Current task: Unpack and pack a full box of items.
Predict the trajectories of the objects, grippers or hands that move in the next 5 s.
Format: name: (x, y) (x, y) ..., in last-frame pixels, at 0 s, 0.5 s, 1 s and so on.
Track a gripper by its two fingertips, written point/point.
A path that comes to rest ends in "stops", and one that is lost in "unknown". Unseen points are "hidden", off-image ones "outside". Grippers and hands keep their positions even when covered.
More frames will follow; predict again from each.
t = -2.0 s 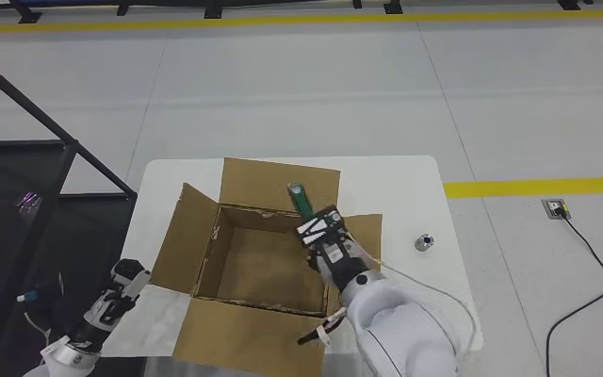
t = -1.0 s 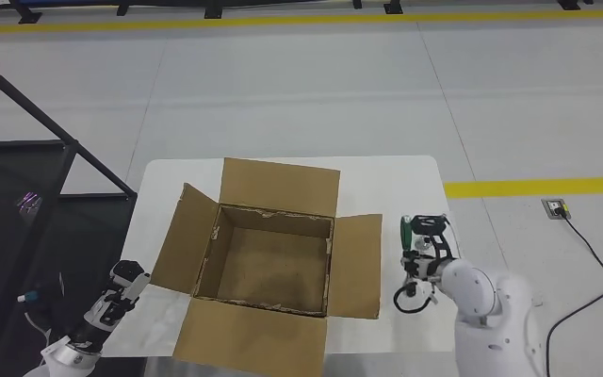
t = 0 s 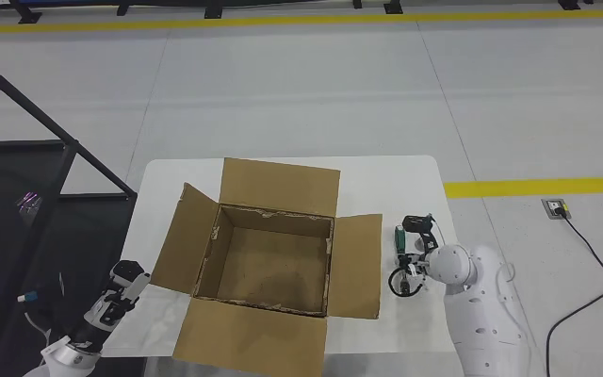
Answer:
brown cardboard box: (265, 263) (265, 263) (265, 263) (262, 261) (260, 258) (259, 252) (259, 251) (259, 251) (260, 245) stops
robot's left gripper: (132, 263)/(147, 278) (132, 263)/(147, 278) (132, 263)/(147, 278) (132, 263)/(147, 278) (132, 263)/(147, 278) (132, 263)/(147, 278) (133, 263)/(149, 278) (138, 256)/(175, 276) (146, 245)/(188, 264) (145, 247)/(185, 266) (138, 255)/(168, 273)
robot's right gripper: (392, 263)/(408, 264) (402, 239)/(429, 242) (367, 296)/(391, 263) (338, 322)/(376, 297) (317, 305)/(360, 290) (316, 276)/(362, 266) (323, 268)/(366, 258) (325, 268)/(367, 257) (329, 251)/(370, 241) (342, 252)/(388, 241) (368, 252)/(419, 248)

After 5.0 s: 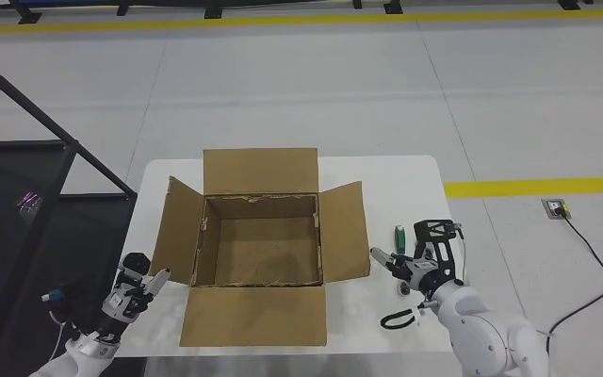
green-handled ratchet wrench: (401, 260) (401, 260) (401, 260) (401, 260) (402, 260) (408, 238) (383, 194) (285, 213) (259, 243) hidden (262, 251)
robot's left gripper: (138, 255)/(168, 273) (138, 255)/(168, 273) (138, 255)/(168, 273) (138, 255)/(168, 273) (138, 255)/(168, 273) (138, 255)/(168, 273) (138, 255)/(168, 273) (134, 255)/(164, 272) (112, 258)/(141, 272) (116, 259)/(145, 274) (108, 260)/(137, 274)
robot's right gripper: (368, 252)/(419, 248) (388, 256)/(434, 260) (388, 264)/(425, 270) (390, 266)/(412, 268) (393, 267)/(410, 269) (404, 248)/(405, 248) (400, 190)/(401, 190) (268, 211)/(269, 210) (260, 246)/(261, 245) (261, 258)/(270, 247) (241, 246)/(254, 234)

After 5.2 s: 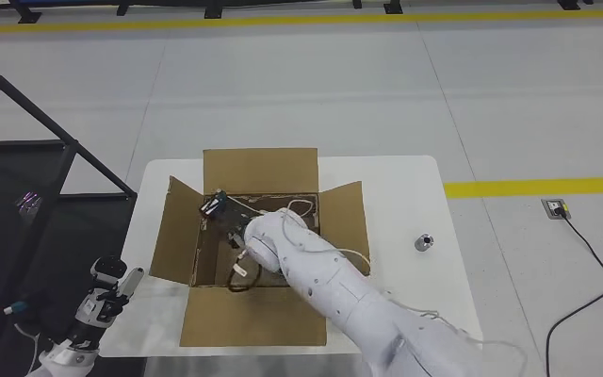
robot's right gripper: (228, 238)/(242, 224) (274, 248)/(300, 227) (394, 202)/(448, 208) (404, 229)/(451, 246) (410, 239)/(436, 249) (416, 203)/(425, 206) (349, 188)/(363, 185) (277, 227)/(287, 221) (279, 249)/(287, 244) (274, 249)/(294, 238) (247, 229)/(268, 217)

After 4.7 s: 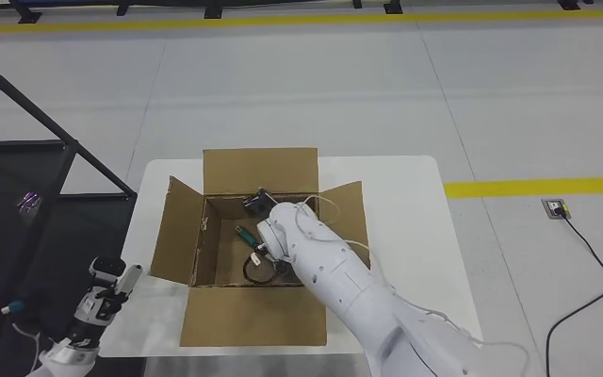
robot's left gripper: (110, 257)/(139, 270) (121, 252)/(152, 268) (138, 249)/(172, 269) (184, 250)/(221, 279) (212, 255)/(250, 282) (211, 253)/(248, 270) (193, 244)/(224, 247) (153, 280)/(170, 288) (190, 321)/(206, 347) (205, 319)/(194, 338) (191, 294)/(148, 306)
robot's right gripper: (267, 244)/(287, 233) (233, 217)/(257, 206) (273, 250)/(316, 226) (320, 240)/(371, 221) (363, 220)/(380, 229) (343, 252)/(342, 241) (278, 253)/(301, 244) (269, 248)/(296, 240) (266, 245)/(296, 237) (268, 246)/(298, 237) (293, 221)/(310, 214)

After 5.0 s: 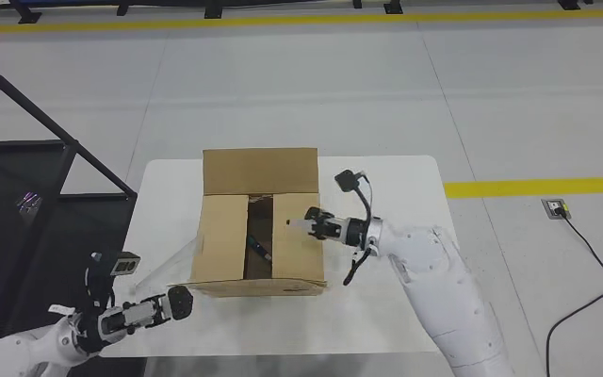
robot's left gripper: (193, 297)/(150, 309) (203, 268)/(178, 275) (214, 255)/(208, 258) (213, 251)/(213, 250) (214, 252)/(215, 250) (213, 248)/(224, 246) (217, 245)/(235, 245) (218, 241)/(239, 241) (198, 232)/(212, 232) (155, 251)/(159, 241) (155, 256)/(160, 245)
robot's right gripper: (288, 223)/(307, 217) (320, 219)/(329, 208) (312, 171)/(328, 180) (302, 149)/(323, 167) (306, 144)/(317, 163) (311, 166)/(310, 179) (293, 191)/(304, 211) (286, 206)/(299, 227) (290, 207)/(301, 228) (287, 217)/(297, 234) (286, 216)/(297, 234)

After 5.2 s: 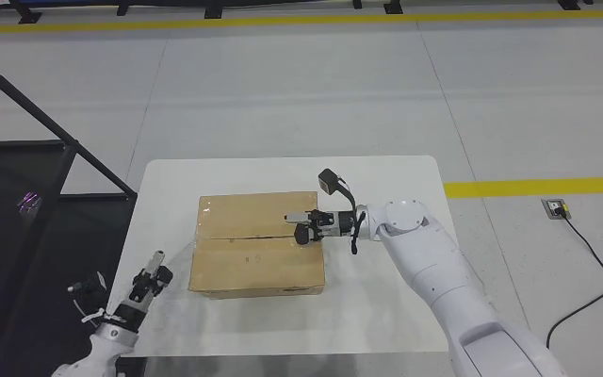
clear packing tape strip: (166, 266) (164, 269) (147, 252) (121, 235) (171, 210) (251, 237) (258, 240) stops
robot's left gripper: (162, 270)/(160, 253) (178, 279)/(171, 253) (165, 245)/(149, 222) (148, 232)/(138, 219) (178, 219)/(178, 208) (197, 216)/(205, 207) (209, 216)/(222, 206) (202, 215)/(209, 206) (148, 235)/(143, 230) (173, 246)/(175, 245) (181, 244)/(184, 244)
robot's right gripper: (286, 216)/(297, 234) (286, 216)/(297, 234) (286, 216)/(297, 234) (286, 216)/(297, 234) (285, 214)/(294, 231) (290, 223)/(296, 231) (327, 238)/(320, 226) (290, 257)/(302, 246) (269, 270)/(292, 258) (261, 280)/(283, 260) (261, 259)/(282, 245)

